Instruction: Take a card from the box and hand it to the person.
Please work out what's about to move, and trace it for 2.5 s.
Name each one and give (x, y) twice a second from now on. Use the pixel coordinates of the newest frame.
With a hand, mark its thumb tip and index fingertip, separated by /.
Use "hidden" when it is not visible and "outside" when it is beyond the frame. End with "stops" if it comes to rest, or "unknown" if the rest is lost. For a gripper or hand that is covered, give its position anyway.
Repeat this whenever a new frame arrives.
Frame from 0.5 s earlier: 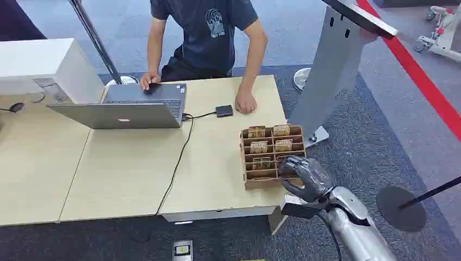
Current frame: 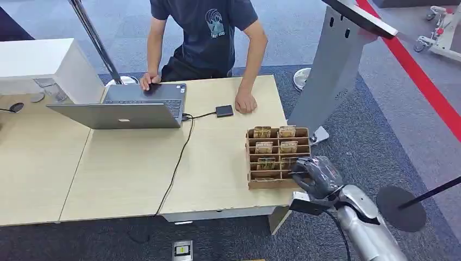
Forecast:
wooden card box with dividers: (279, 158) (284, 155) (277, 156) (269, 159) stops
small yellow card: (300, 173) (300, 167) (283, 137) (246, 102) (223, 89) (228, 93)
robot hand: (293, 176)/(292, 168) (295, 170)/(295, 163) (289, 142)/(289, 135) (253, 108)/(252, 103) (226, 96)/(224, 86) (228, 102)/(224, 86)
human hand on the right: (237, 108)/(242, 112) (258, 113)/(266, 115) (278, 122)/(286, 125) (251, 116)/(256, 123) (208, 95)/(211, 104) (205, 85)/(208, 92)

